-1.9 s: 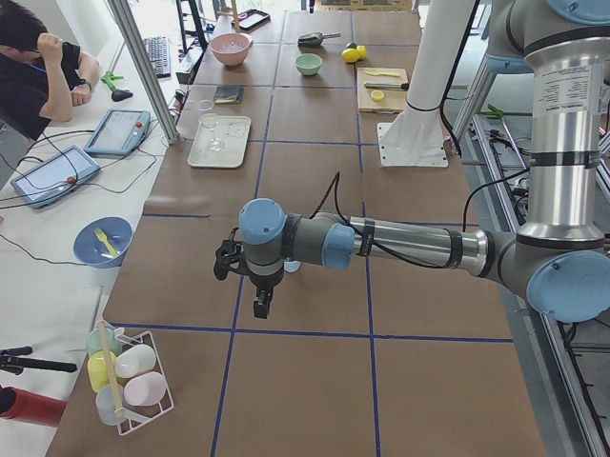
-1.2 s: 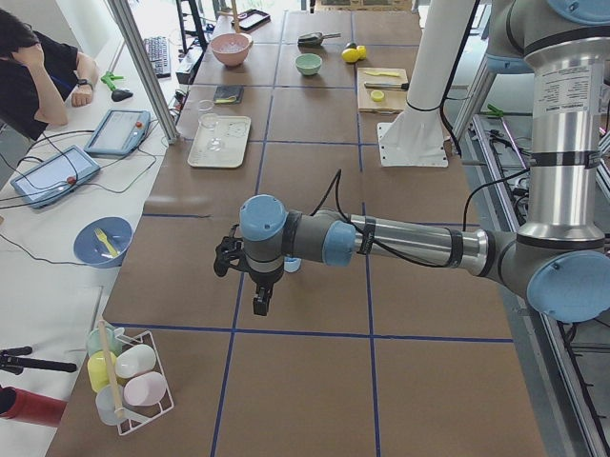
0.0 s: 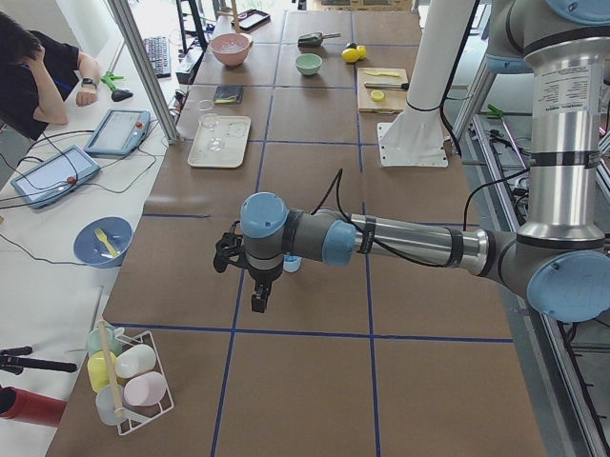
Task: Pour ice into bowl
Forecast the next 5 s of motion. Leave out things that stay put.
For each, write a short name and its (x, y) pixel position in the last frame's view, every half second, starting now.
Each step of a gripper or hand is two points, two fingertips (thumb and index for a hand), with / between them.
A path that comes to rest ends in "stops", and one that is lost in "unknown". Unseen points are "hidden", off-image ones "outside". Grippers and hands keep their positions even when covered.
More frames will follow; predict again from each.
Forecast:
green bowl: (308, 64) (308, 64) (308, 64) (306, 65) (301, 68) (296, 72) (288, 96) (289, 125) (294, 152) (297, 166) (298, 167)
hand on the left: (27, 57)/(26, 48) (26, 52)/(27, 42) (26, 47)/(28, 37) (26, 44)/(30, 33) stops
robot's right gripper: (301, 6)/outside (303, 31)/(297, 25) (306, 53)/(301, 45) (306, 56)/(302, 51) (304, 55)/(303, 54) (296, 59)/(296, 59) (286, 85)/(286, 85) (290, 117)/(290, 116) (296, 149)/(296, 148) (299, 155)/(299, 154) (292, 149)/(294, 139)

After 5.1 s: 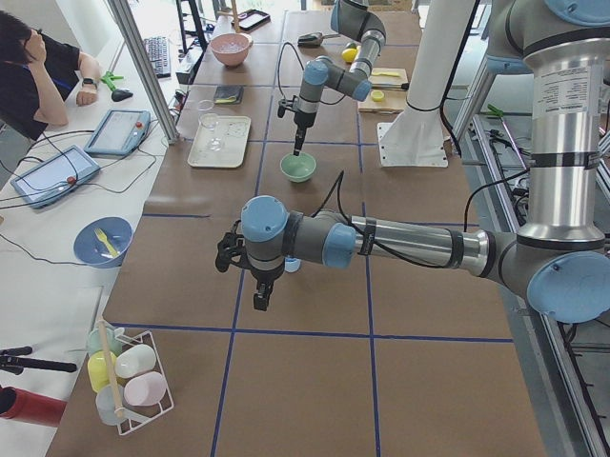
hand on the left: (26, 41)/(31, 30) (27, 41)/(33, 30) (28, 42)/(35, 30) (31, 43)/(37, 32) (36, 44)/(42, 35) (41, 46)/(46, 38) (46, 48)/(50, 42) (47, 48)/(51, 42) (42, 45)/(46, 37) (36, 42)/(41, 32) (33, 44)/(37, 34)
hand on the right: (76, 98)/(78, 105) (76, 97)/(78, 104) (75, 96)/(78, 102) (72, 82)/(73, 86) (65, 59)/(64, 56) (58, 35)/(54, 26) (57, 26)/(52, 16) (60, 33)/(55, 24) (62, 38)/(55, 31) (63, 44)/(56, 38) (64, 45)/(58, 40)
robot's left gripper: (264, 303)/(273, 271) (253, 291)/(266, 260) (227, 262)/(249, 237) (223, 232)/(244, 208) (246, 228)/(259, 204) (282, 239)/(288, 215) (297, 259)/(298, 235) (294, 264)/(296, 240) (292, 267)/(293, 243) (290, 268)/(291, 246) (282, 271)/(283, 249)
robot's right gripper: (288, 145)/(291, 134) (267, 95)/(267, 85) (260, 43)/(256, 35) (270, 18)/(265, 11) (279, 15)/(274, 7) stops

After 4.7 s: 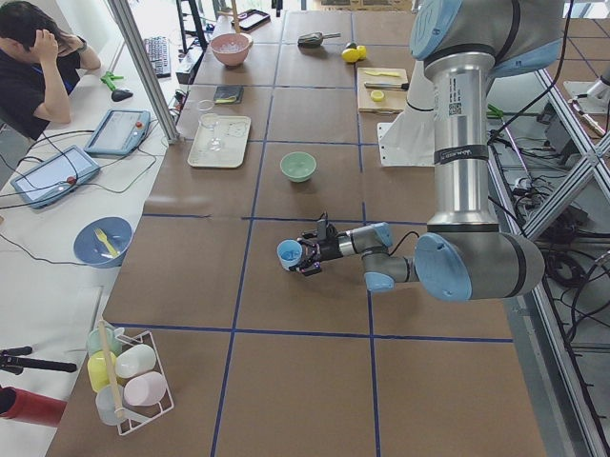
light blue cup: (290, 255) (286, 255) (283, 255) (282, 253) (283, 235) (284, 196) (283, 180) (284, 174) (287, 170) stops
hand on the left: (34, 41)/(39, 30) (32, 45)/(37, 36) (30, 49)/(35, 42) (35, 52)/(39, 45) (39, 53)/(42, 46) stops
robot's left gripper: (288, 268)/(290, 246) (280, 272)/(280, 250) (278, 271)/(278, 250) (276, 269)/(276, 251) (276, 257)/(277, 240) (275, 212)/(282, 199) (271, 181)/(279, 175) (271, 173)/(278, 176) (276, 166)/(282, 175) (276, 162)/(282, 174) (276, 161)/(280, 175)
robot's right gripper: (280, 14)/(275, 6) (279, 13)/(275, 5) (279, 14)/(275, 5) (280, 14)/(275, 5) (280, 14)/(276, 5) (283, 13)/(279, 4) (287, 12)/(283, 4) (291, 11)/(288, 3) stops

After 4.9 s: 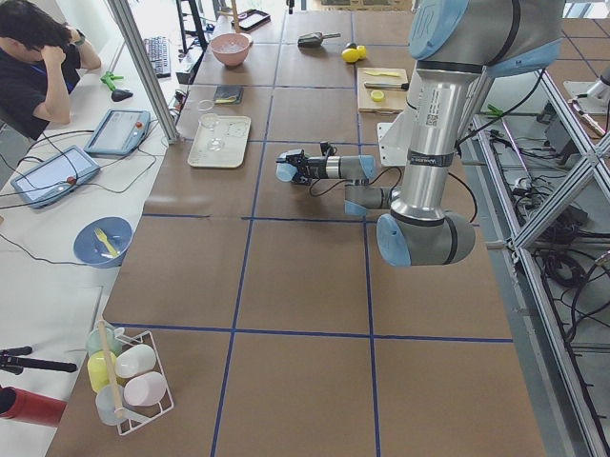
light blue cup: (286, 169) (285, 168) (285, 167) (285, 167) (285, 163) (285, 159) (292, 150) (302, 139) (311, 129) (316, 122) (313, 142)
robot's left gripper: (276, 162)/(281, 175) (276, 160)/(280, 175) (276, 160)/(280, 175) (276, 156)/(279, 173) (277, 149)/(278, 167) (277, 149)/(278, 167) (277, 145)/(278, 162) (283, 137)/(287, 148) (300, 136)/(308, 131) (306, 126)/(313, 112) (304, 148)/(311, 135)

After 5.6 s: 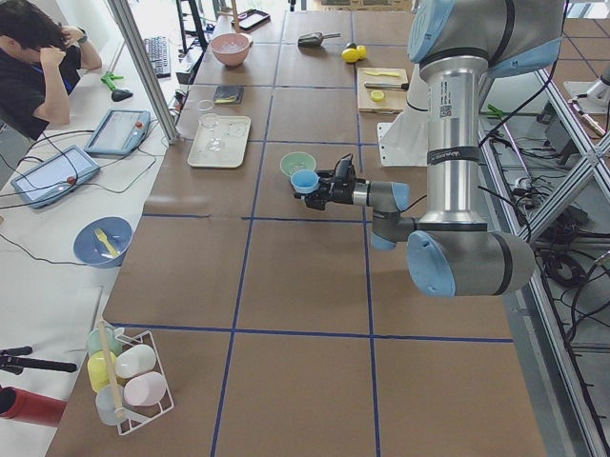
light blue cup: (305, 183) (299, 211) (292, 238) (291, 245) (289, 252) (286, 255) (283, 256) (279, 258) (279, 259) stops
hand on the left: (42, 54)/(47, 48) (42, 55)/(47, 48) (42, 55)/(47, 49) (42, 55)/(46, 49) (41, 55)/(46, 49) (48, 57)/(55, 52) (61, 61)/(69, 58) (73, 64)/(84, 64) (101, 77)/(110, 74) (113, 82)/(121, 77) (105, 76)/(114, 73)
hand on the right: (65, 38)/(59, 30) (65, 41)/(59, 32) (65, 44)/(59, 35) (65, 45)/(59, 36) (65, 46)/(58, 38) (64, 41)/(57, 32) (61, 32)/(54, 21) (59, 22)/(52, 11) (52, 15)/(43, 6) (46, 16)/(37, 12) (42, 24)/(35, 27)
robot's left gripper: (294, 192)/(300, 178) (289, 222)/(294, 205) (284, 250)/(287, 232) (281, 263)/(283, 245) (280, 267)/(283, 250) (276, 265)/(278, 248) (269, 265)/(270, 249) (270, 272)/(271, 256) (271, 273)/(272, 255) (272, 271)/(274, 250) (268, 267)/(269, 243)

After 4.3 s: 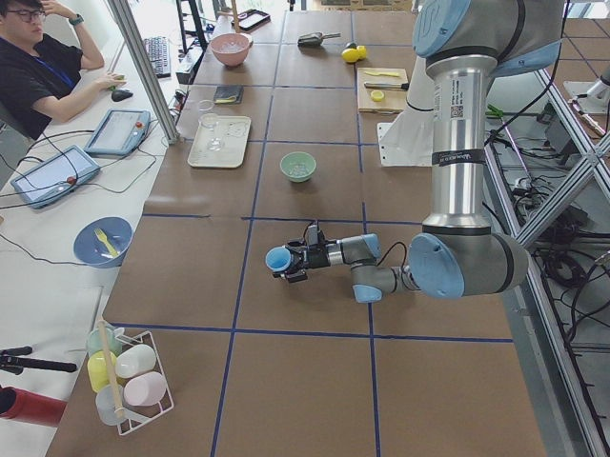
green-handled tool: (111, 79) (107, 74) (104, 69) (101, 65) (99, 63) stops
hand on the left: (116, 85)/(125, 79) (109, 79)/(118, 75) (102, 73)/(111, 71) (97, 69)/(107, 68) (95, 67)/(105, 66) stops
hand on the right: (48, 11)/(38, 4) (44, 20)/(36, 20) (40, 28)/(33, 35) (37, 32)/(31, 42) (34, 31)/(28, 41) (31, 31)/(25, 40) stops
robot's left gripper: (273, 273)/(274, 252) (271, 269)/(273, 246) (260, 263)/(262, 239) (235, 251)/(242, 229) (202, 255)/(220, 240) (185, 272)/(205, 252) (218, 298)/(230, 268) (257, 319)/(268, 287) (266, 322)/(276, 289) stops
robot's right gripper: (293, 7)/outside (293, 7)/outside (293, 7)/outside (289, 4)/outside (283, 7)/outside (280, 20)/(275, 13) (277, 42)/(272, 38) (283, 72)/(279, 68) (296, 112)/(294, 103) (297, 150)/(297, 138) (297, 156)/(297, 144)

